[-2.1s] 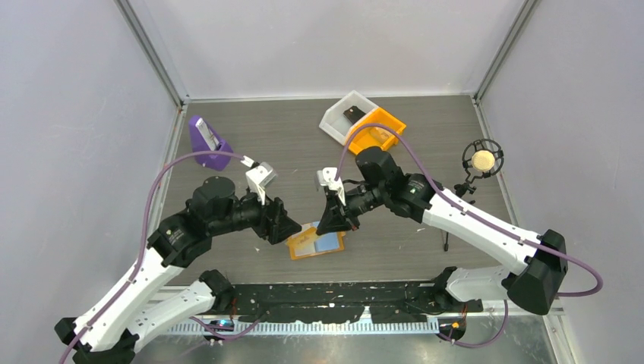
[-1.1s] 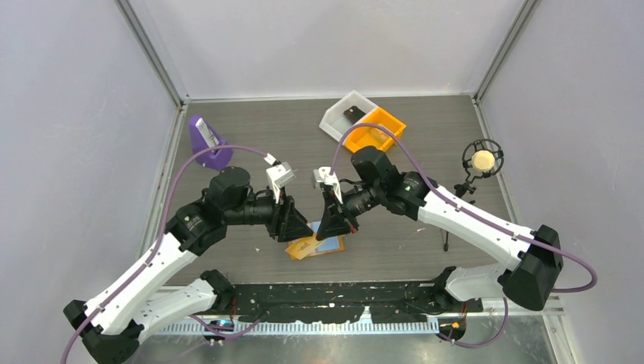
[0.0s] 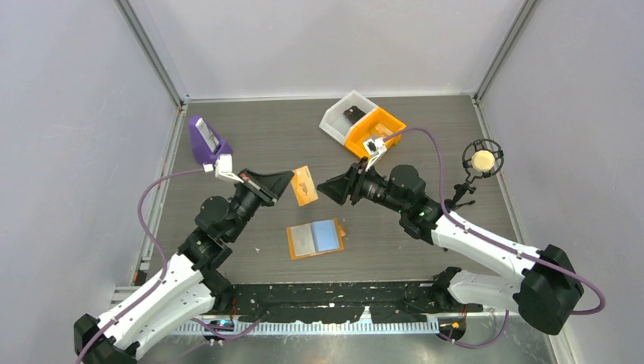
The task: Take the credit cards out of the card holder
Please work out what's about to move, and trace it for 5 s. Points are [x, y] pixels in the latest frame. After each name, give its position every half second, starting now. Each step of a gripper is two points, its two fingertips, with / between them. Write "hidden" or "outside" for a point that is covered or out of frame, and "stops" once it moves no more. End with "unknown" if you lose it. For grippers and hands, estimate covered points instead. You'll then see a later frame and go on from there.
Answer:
gold credit card: [304, 186] [304, 171] [298, 166] [307, 151] [336, 131] [370, 127] [378, 127] [382, 126] [382, 127] stops
robot's left gripper: [290, 171]/[290, 171] [288, 158]/[288, 158] [279, 156]/[279, 156] [275, 163]/[275, 158] [261, 187]/[269, 178] [245, 195]/[267, 195] [241, 201]/[268, 204] [246, 202]/[273, 204] [248, 202]/[275, 204] stops
robot's right gripper: [318, 186]/[326, 181] [314, 174]/[318, 173] [313, 171]/[314, 170] [319, 165]/[319, 165] [356, 120]/[357, 119] [376, 123]/[376, 123] [383, 123]/[383, 123] [388, 120]/[389, 120] [390, 122]/[390, 122] [393, 121]/[395, 122] [395, 116]/[398, 117]

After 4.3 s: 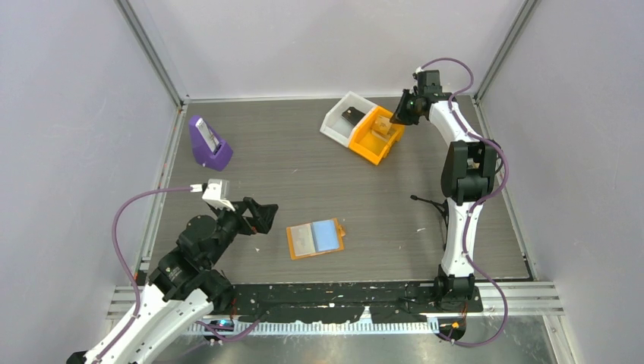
orange card holder: [315, 238] [315, 238] [315, 238] [315, 238] [315, 238] [315, 238] [315, 238] [315, 238] [313, 238] [289, 246] [301, 241]
gold credit card: hidden hidden hidden hidden hidden hidden hidden hidden hidden [275, 249] [288, 244]
robot's left gripper: [249, 202]/[276, 204] [252, 203]/[278, 205] [247, 213]/[274, 212] [242, 221]/[271, 220] [234, 226]/[262, 223] [228, 225]/[255, 221] [226, 226]/[253, 221] [221, 226]/[248, 220] [221, 226]/[247, 219] [231, 229]/[257, 224] [245, 234]/[268, 228]
robot's right gripper: [391, 121]/[393, 122] [395, 120]/[398, 121] [380, 106]/[384, 107] [337, 166]/[346, 164] [315, 222]/[329, 216] [291, 238]/[305, 231] [289, 241]/[302, 235] [293, 245]/[301, 241] [295, 243]/[295, 243] [290, 238]/[291, 238] [317, 232]/[319, 232]

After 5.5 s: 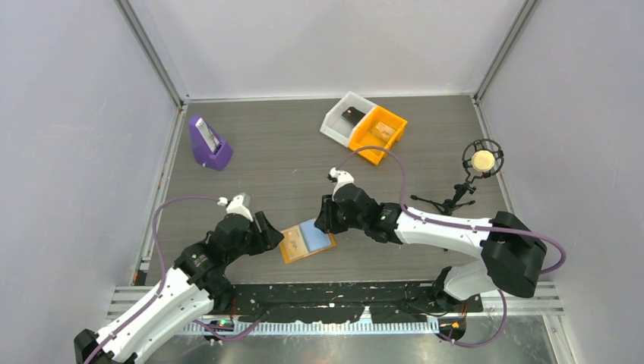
gold credit card: [294, 244] [294, 244] [294, 244] [294, 243] [294, 242] [295, 242] [298, 240] [303, 236] [315, 226] [317, 223] [315, 231]
robot's left gripper: [269, 239]/[282, 235] [285, 237]/[286, 237] [284, 242]/[284, 242] [284, 243]/[285, 243] [284, 243]/[285, 243] [284, 243]/[285, 243] [284, 243]/[285, 243] [284, 244]/[285, 244] [284, 244]/[285, 244] [286, 226]/[299, 224] [292, 224]/[306, 225]
robot's right gripper: [316, 225]/[321, 223] [299, 241]/[305, 240] [297, 241]/[304, 240] [300, 243]/[307, 241] [299, 241]/[306, 240] [303, 239]/[304, 239] [306, 237]/[306, 237] [311, 233]/[311, 233] [321, 224]/[321, 224] [325, 219]/[325, 218] [322, 227]/[322, 227]

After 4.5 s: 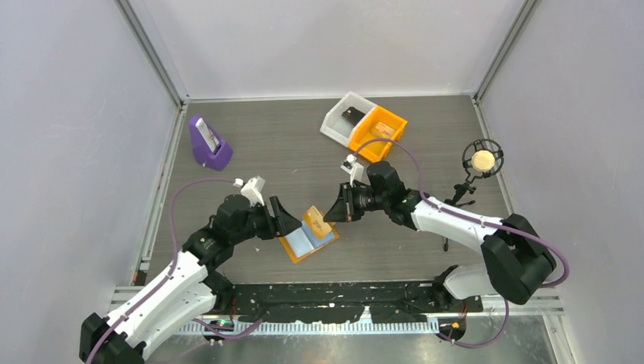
gold credit card: [317, 222] [315, 232] [314, 230] [312, 220] [311, 211] [319, 182] [354, 134] [379, 124] [381, 127] stops
robot's left gripper: [286, 225]/[300, 222] [294, 223]/[307, 224] [307, 219]/[308, 219] [300, 207]/[301, 207] [297, 203]/[297, 202] [276, 211]/[291, 207] [248, 207]/[274, 211] [243, 215]/[270, 222] stops
robot's right gripper: [325, 220]/[325, 220] [322, 227]/[322, 227] [322, 225]/[324, 224] [325, 214]/[328, 215] [326, 211]/[326, 211] [335, 179]/[335, 179] [369, 124]/[369, 124] [385, 119]/[386, 119] [389, 122]/[389, 122] [389, 121]/[390, 121] [393, 120]/[397, 121]

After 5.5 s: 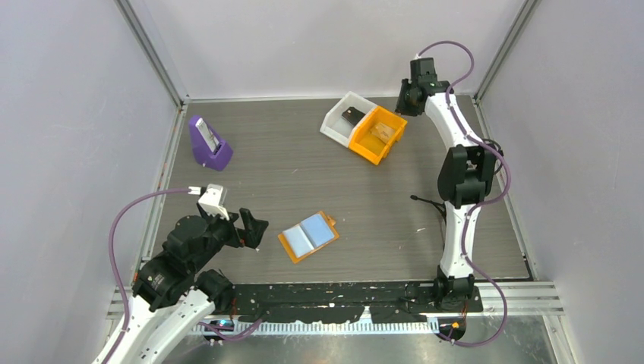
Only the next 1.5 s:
robot's right gripper: [395, 112]/[400, 113] [366, 119]/[374, 118] [353, 164]/[382, 156] [359, 180]/[386, 176]

